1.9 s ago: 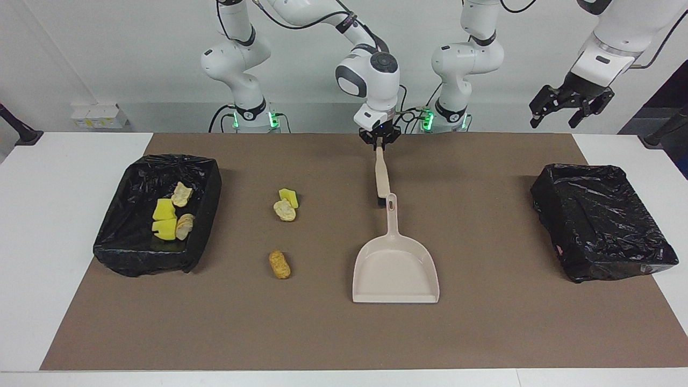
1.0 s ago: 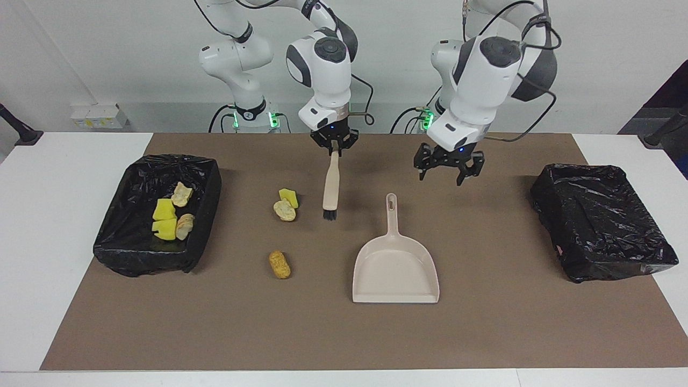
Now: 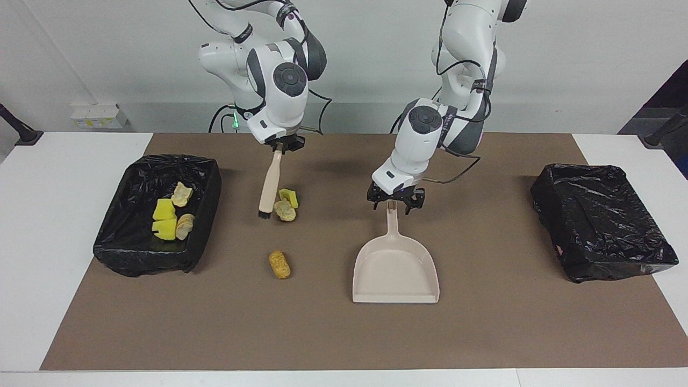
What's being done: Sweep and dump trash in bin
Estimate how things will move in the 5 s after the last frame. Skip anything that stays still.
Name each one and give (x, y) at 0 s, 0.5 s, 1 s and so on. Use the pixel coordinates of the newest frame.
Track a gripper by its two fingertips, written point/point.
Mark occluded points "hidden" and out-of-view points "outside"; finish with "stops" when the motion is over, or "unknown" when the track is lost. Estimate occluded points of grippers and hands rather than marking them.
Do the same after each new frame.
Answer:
beige hand brush: (270, 184) (267, 180) (266, 177) (272, 179) (285, 187) (293, 191) (294, 190) (311, 191) (348, 193) (376, 190) (385, 183)
beige dustpan: (394, 263) (394, 263) (394, 263) (388, 266) (401, 249) (423, 222) (415, 210) (405, 207) (411, 206) (412, 203) (410, 199)
yellow sponge piece: (288, 198) (288, 198) (288, 198) (289, 198) (300, 198) (310, 198) (308, 197) (324, 198) (361, 199) (391, 197) (402, 193)
pale bread piece: (284, 211) (284, 211) (284, 211) (286, 211) (298, 213) (308, 215) (309, 214) (327, 215) (364, 217) (395, 217) (407, 216)
robot's left gripper: (376, 208)/(405, 212) (382, 211)/(398, 214) (383, 212)/(397, 214) (388, 214)/(399, 216) (422, 208)/(431, 214) (473, 176)/(480, 185) (453, 176)/(459, 185) (444, 177)/(450, 184) (436, 168)/(455, 187) (429, 169)/(442, 183) (433, 174)/(439, 180)
robot's right gripper: (274, 148)/(282, 150) (273, 146)/(281, 148) (271, 144)/(279, 146) (276, 148)/(283, 150) (288, 158)/(296, 159) (296, 160)/(304, 161) (291, 156)/(299, 157) (296, 163)/(303, 164) (340, 169)/(347, 169) (373, 160)/(380, 160) (379, 155)/(386, 154)

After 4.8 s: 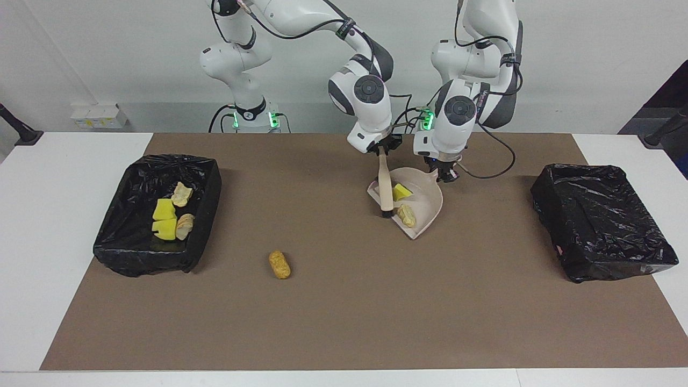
beige hand brush: (385, 183) (385, 183) (351, 198) (291, 241) (249, 279) (251, 286) (319, 251) (348, 229) (332, 223) (318, 225) (338, 215)
yellow sponge piece: (401, 192) (403, 193) (382, 194) (378, 195) (378, 195) (378, 195) (378, 193) stops
brown potato: (279, 264) (279, 264) (279, 264) (279, 264) (279, 264) (279, 264) (309, 239) (320, 230) (320, 230) (327, 228) (358, 219)
robot's right gripper: (379, 155)/(386, 154) (373, 154)/(381, 153) (339, 168)/(346, 167) (284, 205)/(292, 204) (227, 245)/(236, 242) (259, 244)/(268, 241) (316, 215)/(323, 213) (339, 194)/(347, 192) (309, 189)/(317, 187) (283, 200)/(290, 198) (325, 185)/(332, 183)

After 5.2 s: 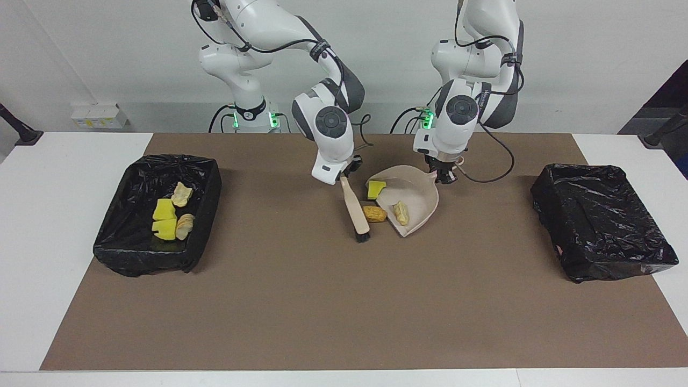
beige hand brush: (354, 207) (375, 190) (379, 188) (385, 190) (366, 188) (349, 187) (356, 184) (372, 182) (376, 180) stops
beige dustpan: (405, 197) (409, 198) (409, 198) (411, 202) (446, 205) (522, 198) (577, 201) (634, 200) (645, 190) (643, 181) (648, 175)
yellow sponge piece: (375, 188) (385, 186) (385, 185) (389, 189) (419, 196) (490, 195) (541, 202) (596, 199) (610, 185) (608, 168) (610, 161)
pale bread piece: (401, 213) (404, 215) (411, 218) (418, 222) (458, 225) (544, 218) (604, 220) (662, 220) (666, 210) (619, 205) (590, 215)
brown potato: (373, 214) (390, 204) (396, 203) (403, 207) (439, 213) (517, 209) (573, 214) (629, 212) (634, 200) (587, 201) (574, 205)
robot's left gripper: (432, 174)/(438, 181) (434, 175)/(440, 182) (434, 175)/(439, 182) (436, 178)/(443, 185) (461, 180)/(469, 186) (522, 160)/(532, 165) (593, 168)/(606, 171) (649, 156)/(663, 159) (679, 148)/outside (674, 143)/(685, 151) (684, 135)/outside
robot's right gripper: (338, 179)/(345, 177) (360, 164)/(367, 162) (371, 162)/(378, 160) (368, 165)/(375, 162) (347, 161)/(355, 158) (334, 158)/(342, 156) (359, 155)/(366, 154) (369, 154)/(376, 154) (373, 155)/(380, 154) (371, 156)/(383, 156) (366, 160)/(391, 159)

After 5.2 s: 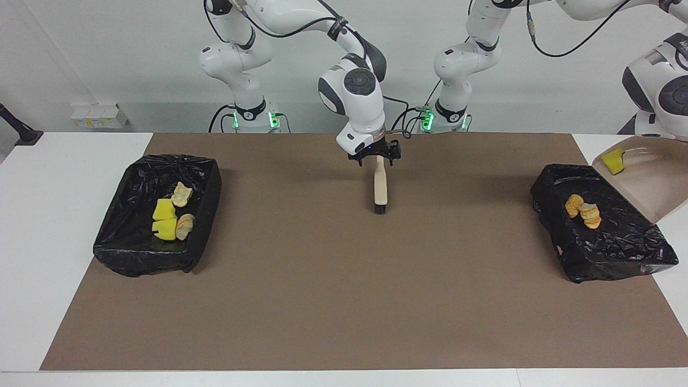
beige dustpan: (652, 174) (657, 178) (661, 182) (640, 185) (604, 197) (514, 216) (427, 245) (406, 265) stops
yellow sponge piece: (614, 160) (615, 176) (617, 192) hidden hidden (617, 192) stops
robot's left gripper: outside outside outside (649, 141)/(663, 146) (541, 167)/(554, 169) (433, 200)/(444, 203) (407, 223)/(418, 226) (402, 232)/(412, 234) (397, 231)/(421, 236) (452, 212)/(484, 215) (505, 185)/(537, 186)
robot's right gripper: (360, 166)/(388, 166) (316, 160)/(348, 163) (263, 165)/(298, 166) (225, 160)/(262, 162) (219, 156)/(257, 159) (205, 156)/(242, 160) (205, 156)/(242, 159) (202, 155)/(240, 158) (197, 149)/(235, 152) stops

